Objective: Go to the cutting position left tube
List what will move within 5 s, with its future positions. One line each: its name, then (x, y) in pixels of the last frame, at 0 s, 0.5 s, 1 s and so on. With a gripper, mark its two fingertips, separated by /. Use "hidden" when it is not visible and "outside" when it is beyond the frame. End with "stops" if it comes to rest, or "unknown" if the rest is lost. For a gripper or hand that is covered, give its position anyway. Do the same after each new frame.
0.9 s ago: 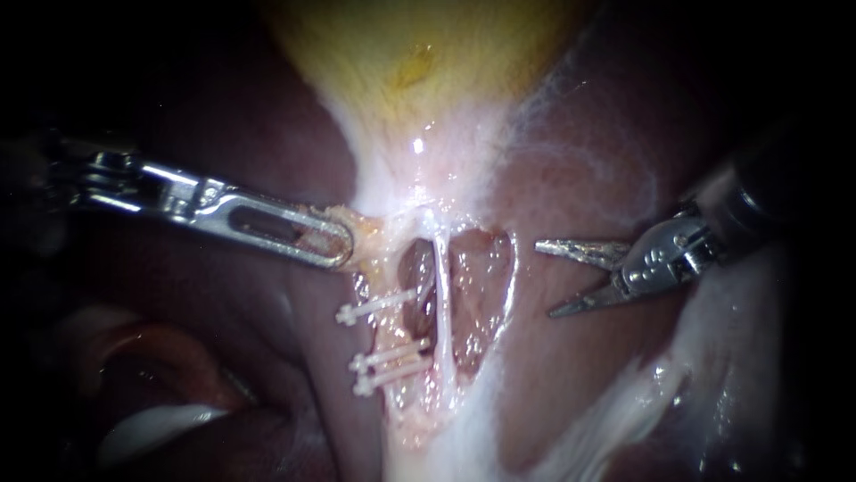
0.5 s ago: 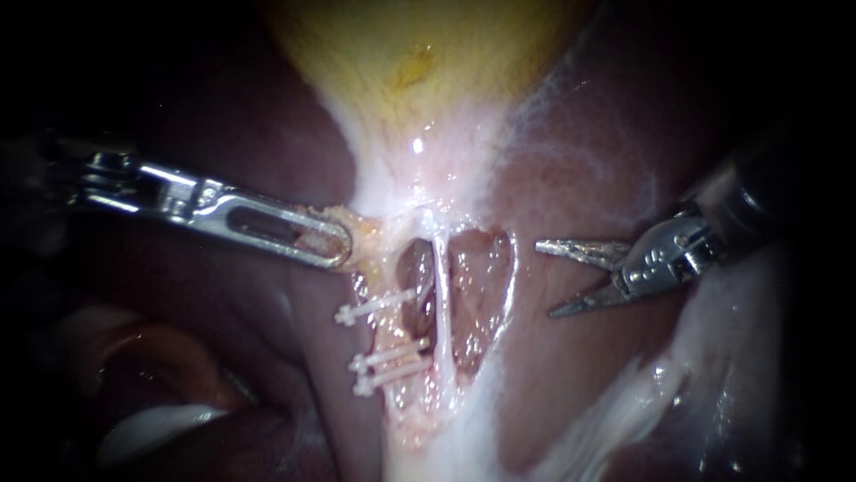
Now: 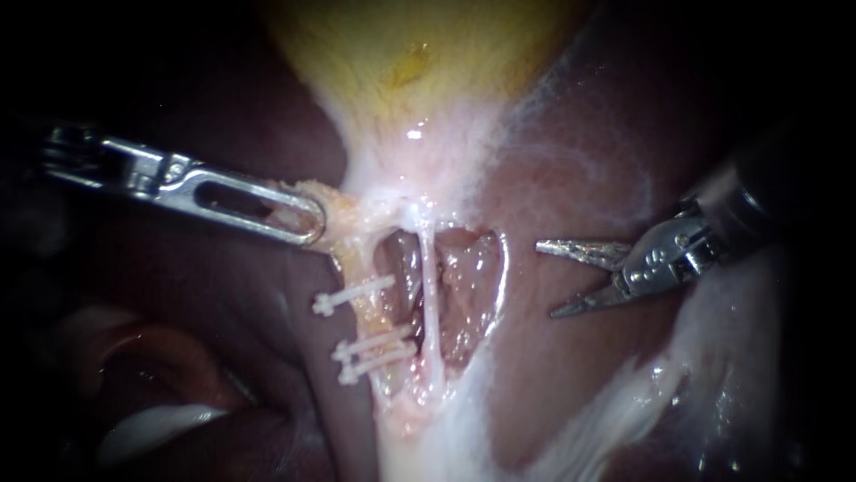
left gripper: (324, 226)/(320, 218) (314, 210)/(310, 202) (314, 210)/(310, 202) (315, 211)/(311, 203) (317, 214)/(313, 206) (319, 216)/(315, 208) stops
right gripper: (536, 246)/(548, 313) (536, 246)/(548, 313) (530, 245)/(540, 314) (491, 259)/(497, 330) (448, 268)/(448, 334) (412, 283)/(407, 341) (389, 291)/(382, 346) (380, 294)/(360, 346) (375, 298)/(344, 347) (360, 302)/(322, 347) (342, 306)/(299, 350)

